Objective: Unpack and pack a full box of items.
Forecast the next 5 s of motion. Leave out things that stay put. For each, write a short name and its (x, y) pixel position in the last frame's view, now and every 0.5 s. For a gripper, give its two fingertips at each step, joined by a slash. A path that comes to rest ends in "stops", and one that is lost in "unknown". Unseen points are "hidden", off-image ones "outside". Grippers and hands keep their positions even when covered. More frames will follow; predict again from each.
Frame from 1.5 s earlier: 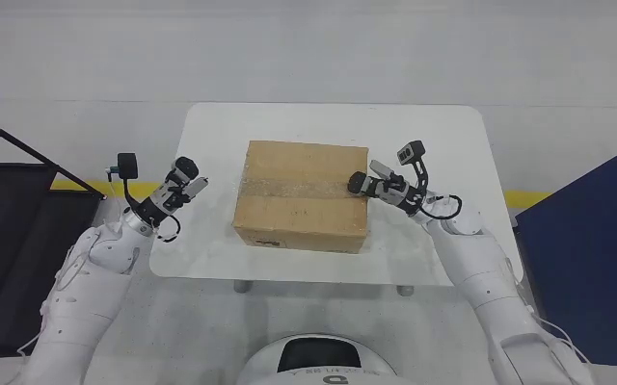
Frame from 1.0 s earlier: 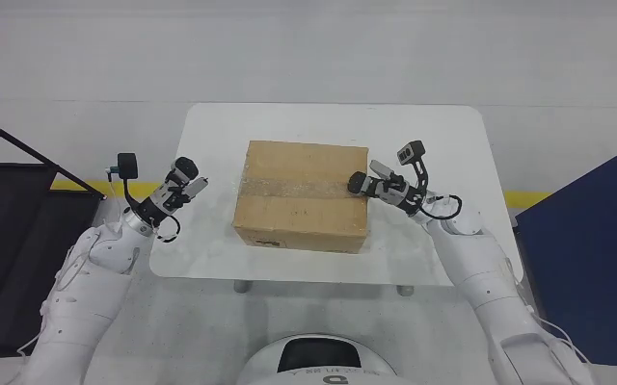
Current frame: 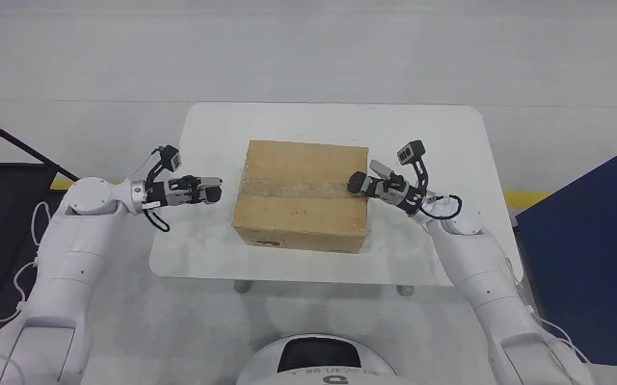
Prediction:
robot's left gripper: (222, 192)/(222, 180) (238, 192)/(238, 186) (239, 183)/(239, 183) (236, 179)/(236, 179) (234, 175)/(234, 175) (235, 173)/(235, 173) (235, 174)/(235, 174) (236, 174)/(236, 174) (237, 178)/(237, 178) (231, 180)/(231, 180) (230, 179)/(230, 179)
robot's right gripper: (369, 163)/(350, 182) (369, 163)/(350, 182) (369, 163)/(350, 182) (398, 152)/(362, 175) (397, 153)/(363, 175) (388, 156)/(359, 178) (374, 156)/(355, 180) (370, 161)/(353, 186) stops

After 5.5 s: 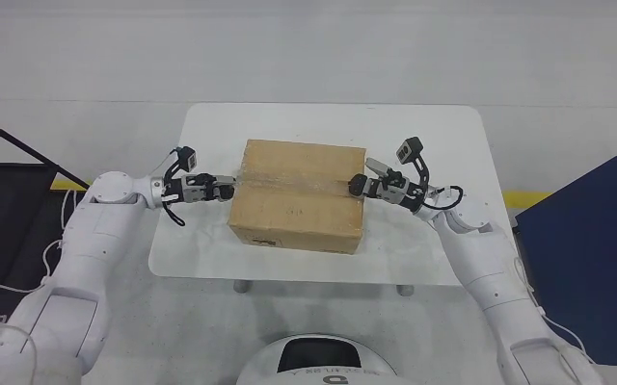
robot's left gripper: (235, 190)/(236, 179) (210, 175)/(201, 146) (220, 173)/(217, 155) (207, 182)/(201, 160) (222, 170)/(223, 170) (231, 168)/(236, 175) (231, 168)/(236, 175) (228, 160)/(234, 163) (277, 171)/(269, 158) (297, 170)/(298, 157) (319, 170)/(326, 156)

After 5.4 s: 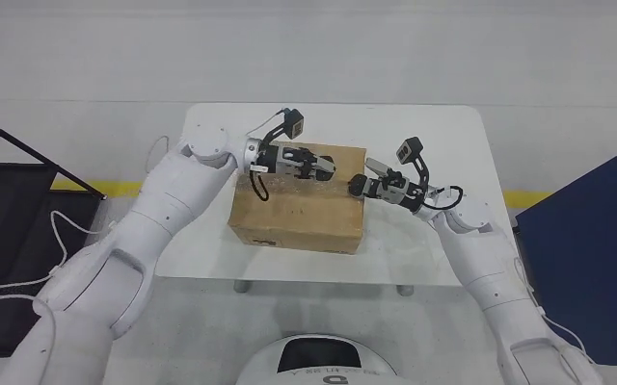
robot's left gripper: (336, 170)/(337, 169) (350, 179)/(350, 179) (353, 173)/(353, 173) (344, 189)/(344, 188) (339, 190)/(339, 190) (323, 186)/(323, 186) (291, 179)/(291, 179) (265, 179)/(265, 179) (240, 176)/(240, 176) (211, 156)/(211, 156) (207, 151)/(184, 137)

